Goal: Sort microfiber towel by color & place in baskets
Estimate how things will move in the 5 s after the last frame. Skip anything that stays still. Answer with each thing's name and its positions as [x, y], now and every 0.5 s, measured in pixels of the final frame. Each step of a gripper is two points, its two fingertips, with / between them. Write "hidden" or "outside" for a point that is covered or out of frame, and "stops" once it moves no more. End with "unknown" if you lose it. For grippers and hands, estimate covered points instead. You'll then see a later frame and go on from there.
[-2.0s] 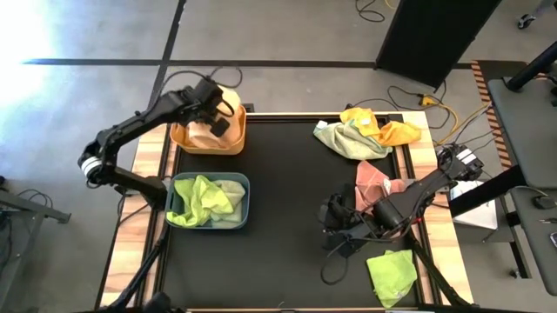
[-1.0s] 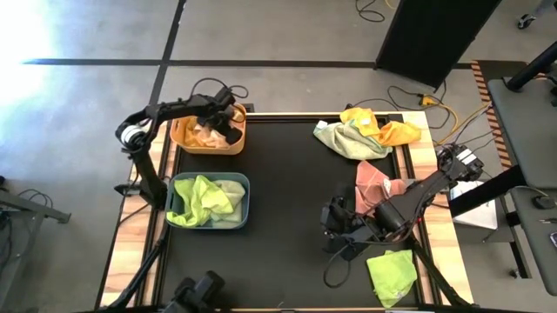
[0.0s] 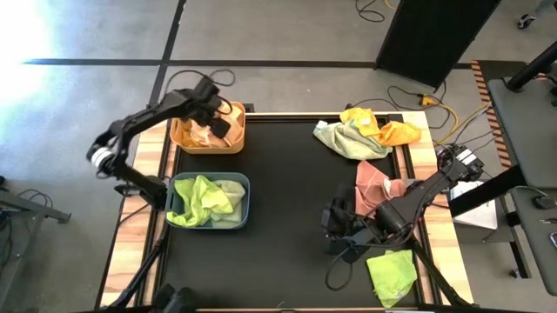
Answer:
left gripper: [219, 129]/[213, 117] [226, 130]/[221, 124] [226, 135]/[221, 130] [222, 123]/[213, 117] [210, 138]/[200, 130] [218, 136]/[211, 130] [214, 148]/[208, 133] [218, 143]/[210, 130] [222, 138]/[213, 127] [225, 133]/[215, 124] [228, 165]/[224, 153]
right gripper: [327, 208]/[345, 186] [327, 208]/[345, 186] [327, 209]/[345, 187] [327, 209]/[345, 187] [325, 206]/[345, 184] [324, 205]/[345, 183] [324, 205]/[345, 183] [323, 203]/[344, 181] [322, 202]/[343, 180] [321, 200]/[343, 178] [327, 170]/[343, 147]

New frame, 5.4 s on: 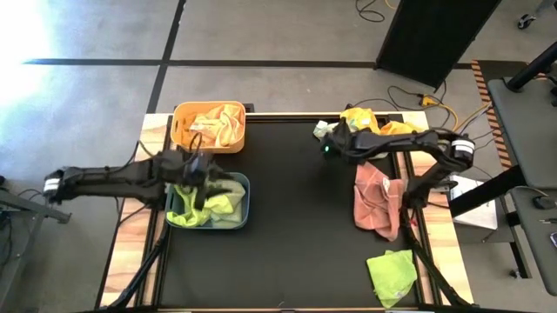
pale green towel: [351, 141] [340, 148] [298, 177] [295, 181] [301, 182] [306, 184] [297, 184] [266, 182] [245, 184] [229, 190] [216, 195]
yellow-orange towel: [381, 128] [369, 132] [328, 149] [324, 152] [324, 153] [323, 154] [319, 162] [309, 178] [304, 185] stops
left gripper: [230, 190]/[231, 176] [220, 221]/[227, 206] [236, 212]/[239, 195] [257, 209]/[261, 190] [269, 206]/[271, 192] [281, 203]/[282, 194] [277, 196]/[277, 190] [249, 181]/[249, 176] [232, 183]/[232, 178] [222, 196]/[222, 189] [215, 206]/[214, 197]
right gripper: [332, 145]/[344, 122] [327, 150]/[332, 142] [303, 178]/[306, 173] [304, 183]/[308, 176] [314, 186]/[323, 176] [324, 189]/[338, 176] [331, 189]/[349, 175] [335, 187]/[352, 172] stops

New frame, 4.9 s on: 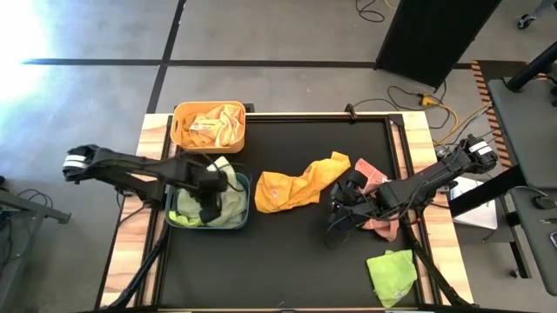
pale green towel: [216, 194] [215, 199] [215, 204] [214, 207] [214, 208] [213, 207] [210, 198] [210, 200] stops
left gripper: [214, 207]/[214, 198] [217, 202]/[215, 193] [220, 196]/[217, 188] [219, 200]/[215, 192] [214, 214]/[212, 207] [214, 217]/[213, 209] [212, 210]/[212, 200] [203, 214]/[207, 203] [206, 216]/[208, 206] [208, 218]/[210, 208] [212, 213]/[211, 193]

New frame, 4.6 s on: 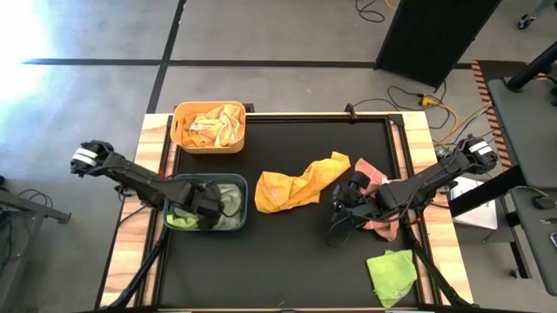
left gripper: [209, 218]/[211, 209] [213, 212]/[211, 189] [259, 222]/[260, 184] [278, 211]/[279, 188] [285, 204]/[284, 185] [281, 200]/[279, 178] [268, 202]/[266, 180] [248, 207]/[247, 188] [243, 209]/[243, 189] [266, 206]/[265, 183] [282, 203]/[281, 188]

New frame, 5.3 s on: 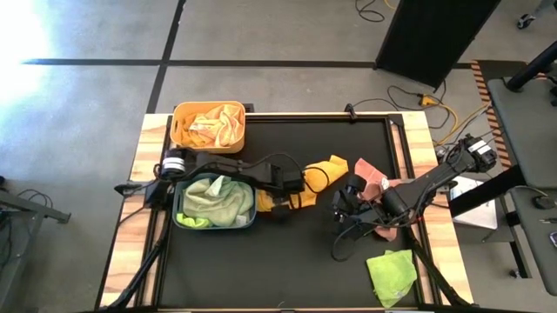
yellow-orange towel: [300, 186] [262, 143] [237, 130] [217, 127] [198, 125] [194, 125] [193, 127] [194, 128] [194, 127] stops
left gripper: [282, 200]/[282, 194] [244, 148]/[242, 144] [224, 138]/[222, 133] [212, 140]/[208, 134] [199, 141]/[195, 135] [201, 138]/[195, 130] [205, 133]/[199, 123] [208, 136]/[202, 126] [205, 133]/[196, 120] [218, 158]/[211, 134] [226, 174]/[224, 159]
right gripper: [336, 190]/[352, 176] [336, 191]/[352, 176] [336, 191]/[352, 177] [336, 191]/[352, 177] [336, 191]/[352, 177] [336, 192]/[352, 177] [335, 193]/[352, 178] [336, 193]/[353, 178] [343, 192]/[362, 176] [358, 207]/[359, 179] [353, 204]/[354, 188]

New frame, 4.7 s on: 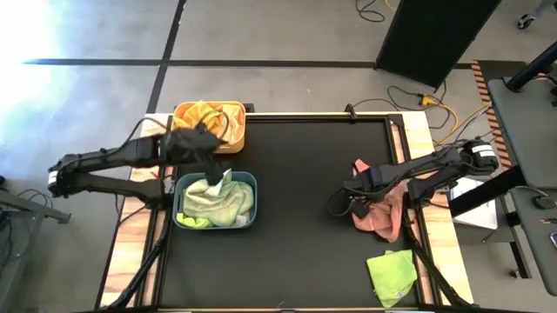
salmon pink towel: [379, 202] [361, 205] [318, 204] [291, 203] [291, 202] [292, 201] [292, 186] [260, 143] [219, 104] [215, 104] [220, 124]
left gripper: [224, 172]/[219, 144] [227, 176]/[227, 170] [236, 183]/[242, 164] [257, 195]/[266, 170] [283, 208]/[288, 183] [291, 207]/[294, 193] [289, 190]/[290, 184] [255, 154]/[253, 149] [215, 119]/[211, 115] [211, 115]/[207, 112] [219, 133]/[214, 128]
right gripper: [361, 208]/[362, 180] [347, 202]/[349, 193] [315, 206]/[316, 197] [306, 215]/[306, 197] [319, 215]/[328, 197] [320, 209]/[337, 200] [320, 208]/[337, 200] [319, 207]/[337, 200] [318, 206]/[337, 198] [316, 205]/[335, 197] [315, 202]/[334, 194]

